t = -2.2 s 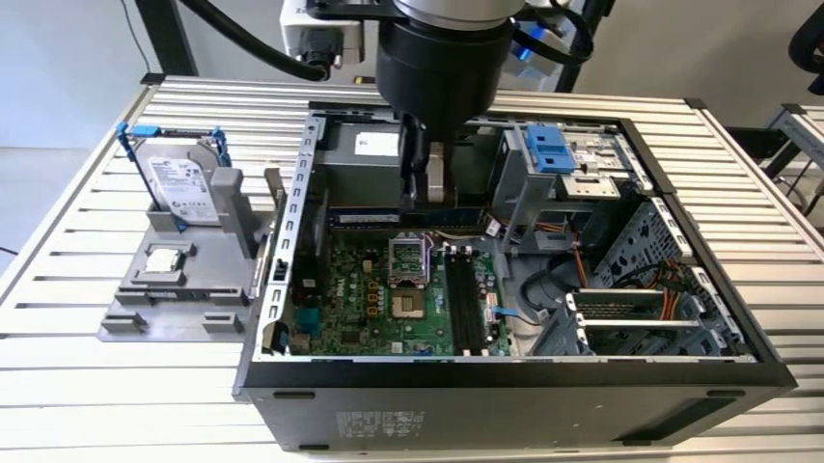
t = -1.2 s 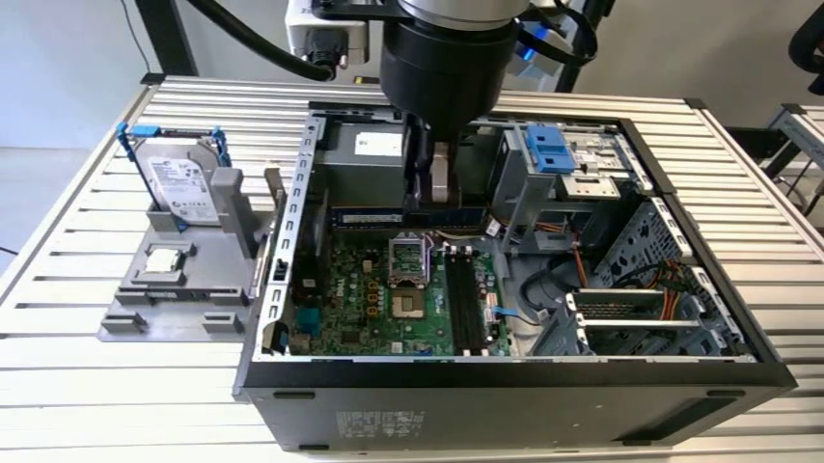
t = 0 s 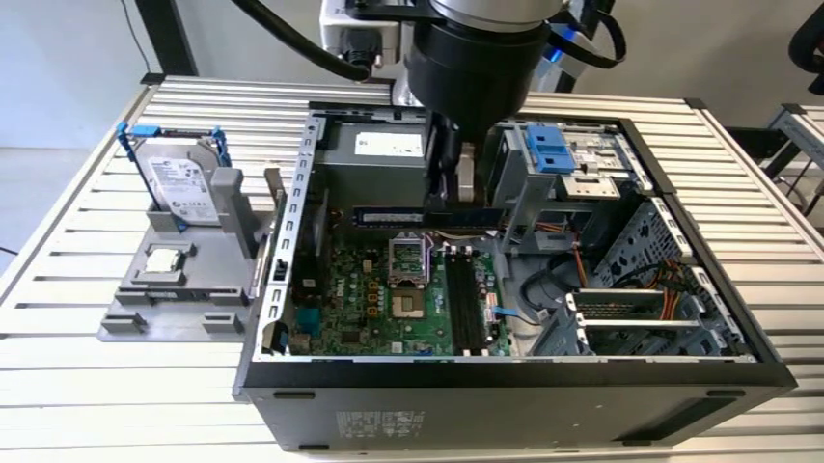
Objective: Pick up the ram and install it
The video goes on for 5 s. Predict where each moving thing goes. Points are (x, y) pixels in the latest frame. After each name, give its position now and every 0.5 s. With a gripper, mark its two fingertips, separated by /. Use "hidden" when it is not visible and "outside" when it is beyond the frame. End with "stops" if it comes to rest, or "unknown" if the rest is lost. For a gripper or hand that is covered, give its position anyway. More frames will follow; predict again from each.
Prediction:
blue RAM stick: (429, 217) (434, 217) (440, 215) (445, 212) (451, 206) (459, 200) (471, 194) (483, 188) (495, 183) (504, 181) (507, 179)
gripper: (434, 218)/(434, 218) (439, 216)/(439, 216) (444, 215)/(444, 215) (450, 213)/(450, 213) (455, 209)/(455, 209) (459, 200)/(459, 200) (470, 192)/(470, 192) (484, 187)/(484, 187) (497, 183)/(497, 183) (508, 181)/(508, 181) (510, 179)/(510, 179)

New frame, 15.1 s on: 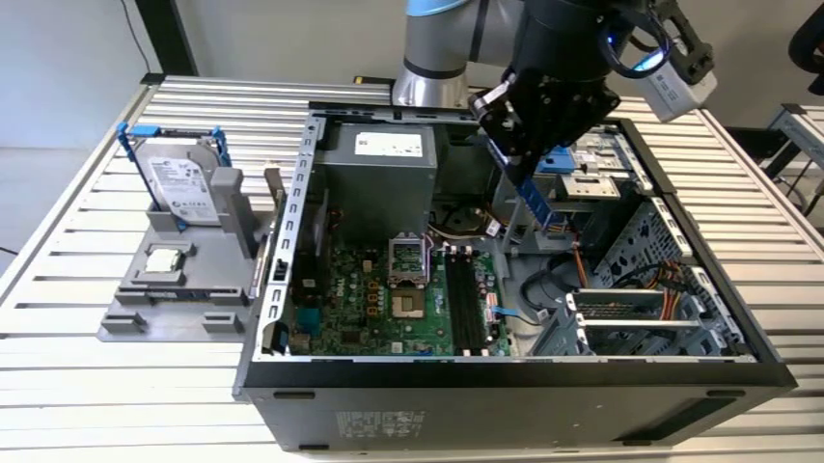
blue RAM stick: (516, 177) (516, 177) (516, 177) (516, 177) (516, 177) (516, 181) (514, 186) (513, 191) (513, 195) (513, 200) (512, 205)
gripper: (518, 177)/(518, 177) (519, 177)/(519, 177) (519, 177)/(519, 177) (519, 177)/(519, 177) (519, 177)/(519, 177) (518, 180)/(518, 180) (516, 186)/(516, 186) (516, 191)/(516, 191) (517, 197)/(517, 197) (516, 201)/(516, 201) (515, 205)/(515, 205)

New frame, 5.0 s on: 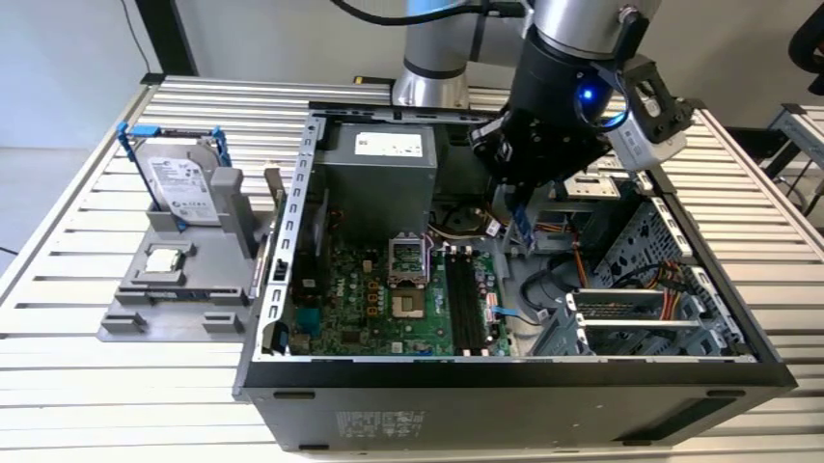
blue RAM stick: (512, 205) (511, 209) (509, 214) (508, 219) (507, 223) (506, 225) (505, 227) (503, 231) (500, 235) (496, 240) (494, 246)
gripper: (515, 205)/(515, 205) (512, 215)/(512, 215) (511, 218)/(511, 218) (510, 218)/(510, 218) (510, 218)/(510, 218) (509, 218)/(509, 218) (508, 222)/(508, 222) (506, 227)/(506, 227) (502, 233)/(502, 233) (500, 238)/(500, 238) (498, 243)/(498, 243)

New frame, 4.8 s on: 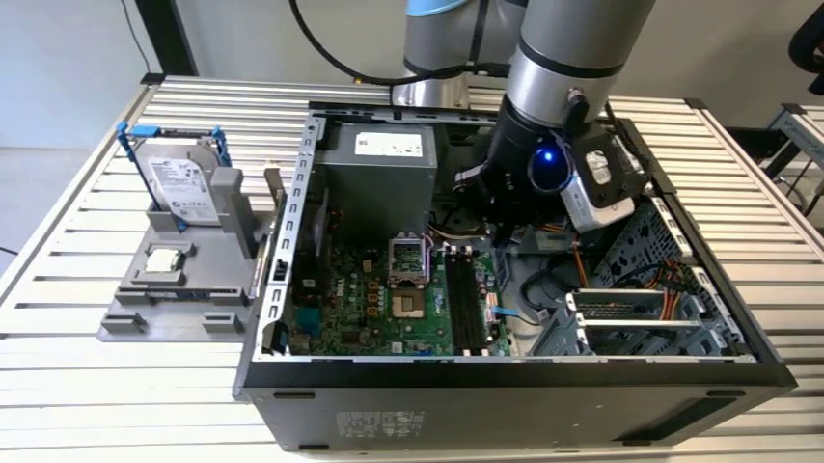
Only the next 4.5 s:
blue RAM stick: (494, 243) (492, 249) (490, 257) (488, 265) (486, 271) (484, 279) (483, 285) (483, 290) (482, 293) (480, 296)
gripper: (499, 241)/(499, 241) (495, 246)/(495, 246) (492, 253)/(492, 253) (491, 260)/(491, 260) (488, 265)/(488, 265) (486, 273)/(486, 273) (485, 282)/(485, 282) (485, 286)/(485, 286) stops

